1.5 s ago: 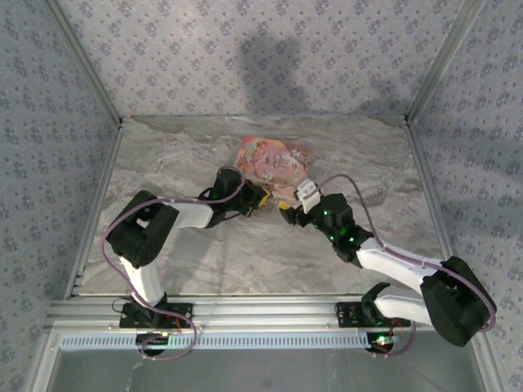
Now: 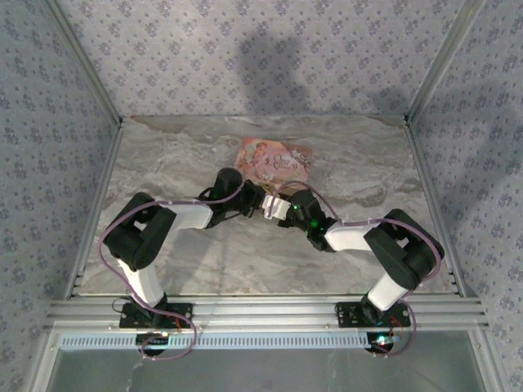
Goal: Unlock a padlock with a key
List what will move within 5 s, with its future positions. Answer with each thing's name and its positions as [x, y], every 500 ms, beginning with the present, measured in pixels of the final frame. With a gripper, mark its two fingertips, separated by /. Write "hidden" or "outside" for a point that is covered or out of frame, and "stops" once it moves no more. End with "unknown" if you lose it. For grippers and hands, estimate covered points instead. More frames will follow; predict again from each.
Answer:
robot's left gripper: [269, 194]/[269, 193] [268, 194]/[268, 194] [268, 193]/[268, 193] [266, 193]/[266, 192] [266, 193]/[266, 192] [262, 193]/[267, 184] [233, 183]/[242, 170] [228, 167]/[242, 156] [233, 163]/[247, 153] [237, 185]/[250, 177] [257, 200]/[265, 194]
robot's right gripper: [275, 201]/[276, 196] [275, 199]/[275, 199] [274, 198]/[274, 198] [272, 198]/[272, 198] [272, 198]/[272, 198] [273, 199]/[273, 199] [272, 199]/[272, 199] [273, 198]/[273, 198] [273, 199]/[273, 199] [269, 202]/[269, 202] [268, 204]/[268, 204]

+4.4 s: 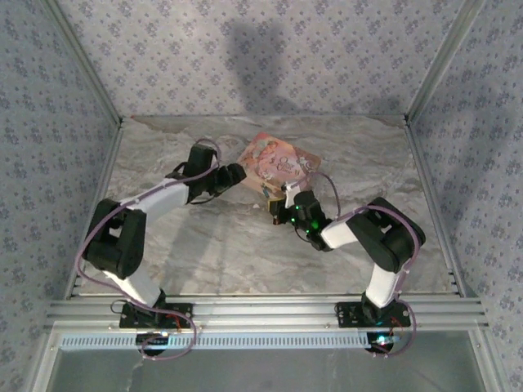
robot's left gripper: [229, 183]/[243, 174] [255, 198]/[263, 193] [260, 198]/[267, 193] [264, 196]/[266, 195] [267, 196]/[268, 195] stops
robot's right gripper: [271, 201]/[271, 201] [268, 204]/[268, 204] [268, 204]/[268, 204] [268, 204]/[268, 204] [273, 217]/[282, 208] [270, 211]/[278, 202] [269, 203]/[275, 198] [270, 202]/[274, 198] [270, 203]/[274, 199] [271, 200]/[272, 199] [272, 198]/[272, 198]

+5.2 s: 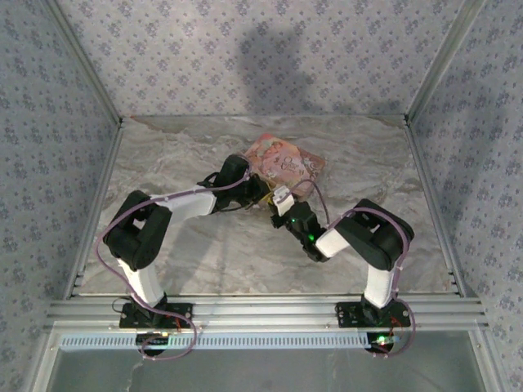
robot's left gripper: [269, 191]/[270, 191] [269, 193]/[270, 192] [271, 193]/[272, 192] [274, 196]/[275, 195] [273, 197]/[274, 196] [273, 199]/[274, 198] stops
robot's right gripper: [273, 196]/[273, 196] [272, 197]/[272, 197] [274, 198]/[274, 198] [279, 206]/[287, 202] [279, 212]/[287, 205] [280, 201]/[281, 201] [281, 207]/[286, 203] [274, 217]/[281, 210] [275, 214]/[282, 207] stops

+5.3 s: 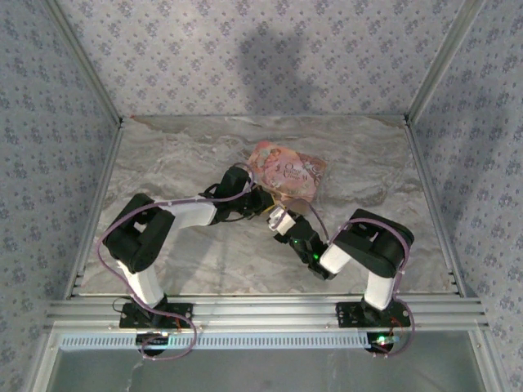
pink box: [285, 174] [285, 173] [284, 172] [284, 171] [285, 169] [286, 166] [289, 164] [293, 163] [295, 163] [294, 164] [289, 166]
small blue padlock: [273, 201] [273, 199] [272, 198] [272, 197] [274, 195] [277, 193] [282, 193] [286, 194] [290, 195] [285, 195] [282, 196]
robot's left gripper: [275, 202]/[275, 202] [275, 201]/[276, 201] [273, 199]/[274, 198] [273, 197]/[274, 196] [273, 193]/[274, 192] [272, 194]/[274, 192] [264, 191]/[272, 184] [241, 153]/[253, 145] [258, 164]/[268, 159] [258, 165]/[265, 161] [251, 173]/[259, 169]
robot's right gripper: [277, 211]/[281, 208] [279, 209]/[279, 209] [278, 205]/[278, 205] [277, 203]/[277, 203] [277, 199]/[277, 199] [276, 200]/[276, 200] [285, 201]/[285, 201] [290, 204]/[290, 204] [290, 204]/[290, 204] [295, 205]/[303, 206] [297, 188]/[308, 188]

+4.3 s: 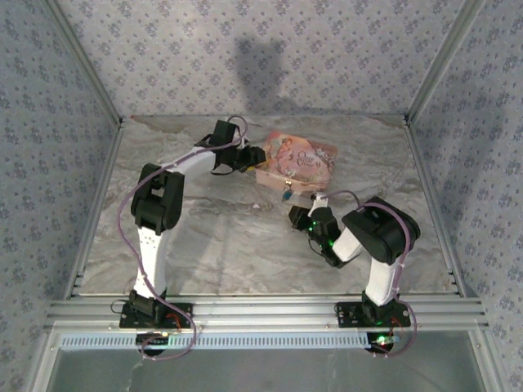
pink box: [296, 163] [291, 166] [285, 167] [283, 167] [282, 167] [281, 166] [281, 166] [281, 166] [280, 167] stops
robot's left gripper: [259, 164]/[267, 160] [254, 170]/[262, 166] [248, 179]/[256, 175] [248, 179]/[256, 175] [248, 179]/[256, 175] [248, 179]/[256, 174] [248, 179]/[256, 174] [248, 179]/[256, 174] [249, 184]/[257, 179] [251, 189]/[259, 184] [251, 192]/[261, 187]
robot's right gripper: [294, 206]/[297, 207] [297, 194]/[308, 195] [298, 183]/[310, 183] [287, 193]/[298, 191] [280, 191]/[289, 190] [279, 189]/[287, 189] [282, 189]/[287, 189] [287, 189]/[287, 189] [291, 191]/[291, 191] [295, 190]/[295, 190] [297, 189]/[297, 189]

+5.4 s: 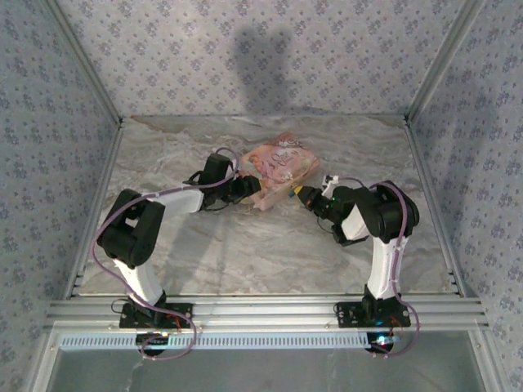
small blue padlock: [293, 193] [301, 190] [311, 188] [319, 207] [321, 228] [322, 248] [321, 252] stops
small silver key: [290, 198] [304, 195] [313, 194] [319, 212] [321, 229] [321, 243] [319, 245] [317, 244] stops
robot's left gripper: [252, 193]/[261, 187] [250, 194]/[261, 187] [229, 188]/[246, 178] [182, 178]/[204, 165] [161, 186]/[183, 170] [162, 188]/[183, 171] [166, 187]/[187, 170] [148, 169]/[172, 153] [134, 170]/[164, 164] [139, 186]/[167, 181] [152, 189]/[179, 187]
robot's right gripper: [298, 188]/[298, 188] [307, 186]/[307, 186] [316, 183]/[316, 183] [322, 194]/[322, 194] [332, 236]/[332, 236] [324, 245]/[324, 245] [321, 233]/[329, 234] [354, 188]/[379, 192] [372, 190]/[401, 198] [364, 193]/[392, 199] [345, 190]/[372, 190]

